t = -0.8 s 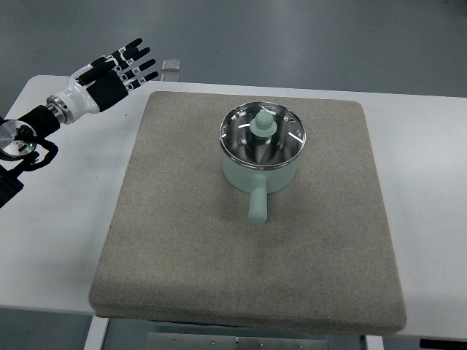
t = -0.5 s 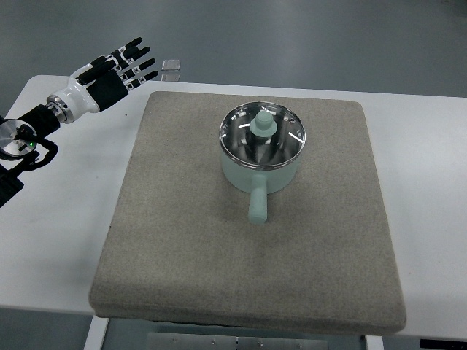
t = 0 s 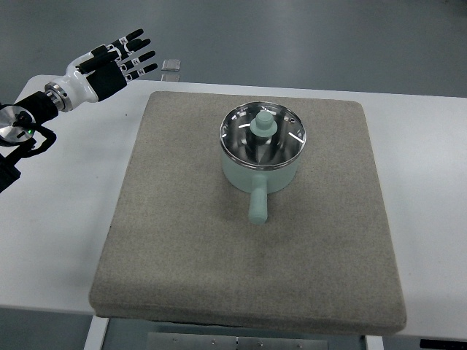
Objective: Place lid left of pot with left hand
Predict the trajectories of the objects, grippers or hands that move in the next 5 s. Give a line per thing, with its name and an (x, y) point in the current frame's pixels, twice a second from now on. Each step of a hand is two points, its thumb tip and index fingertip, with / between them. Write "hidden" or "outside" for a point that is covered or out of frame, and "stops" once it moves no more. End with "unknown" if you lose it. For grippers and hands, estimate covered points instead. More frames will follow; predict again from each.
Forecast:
black and white robot hand: (117, 54)/(142, 31) (160, 70)/(174, 33) (200, 91)/(219, 42) (225, 120)/(265, 74) (238, 140)/(286, 103) (246, 142)/(295, 107) (248, 138)/(290, 114) (251, 131)/(278, 121) (256, 129)/(275, 122) (257, 128)/(274, 123) (258, 124)/(275, 119)

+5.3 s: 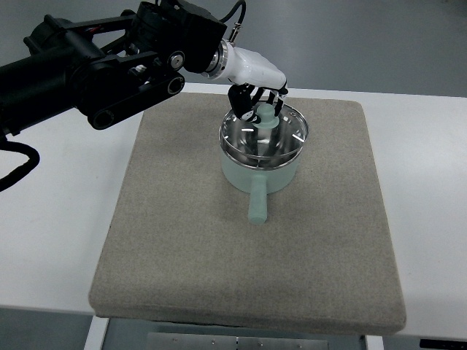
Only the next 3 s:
glass lid with mint green knob: (265, 128) (264, 120) (194, 92) (168, 123) (170, 140) (177, 141) (177, 141)
black and white robot hand: (260, 120)/(277, 115) (258, 111)/(274, 105) (187, 84)/(201, 75) (161, 119)/(174, 109) (163, 136)/(177, 125) (164, 141)/(192, 91) (174, 77)/(163, 31)

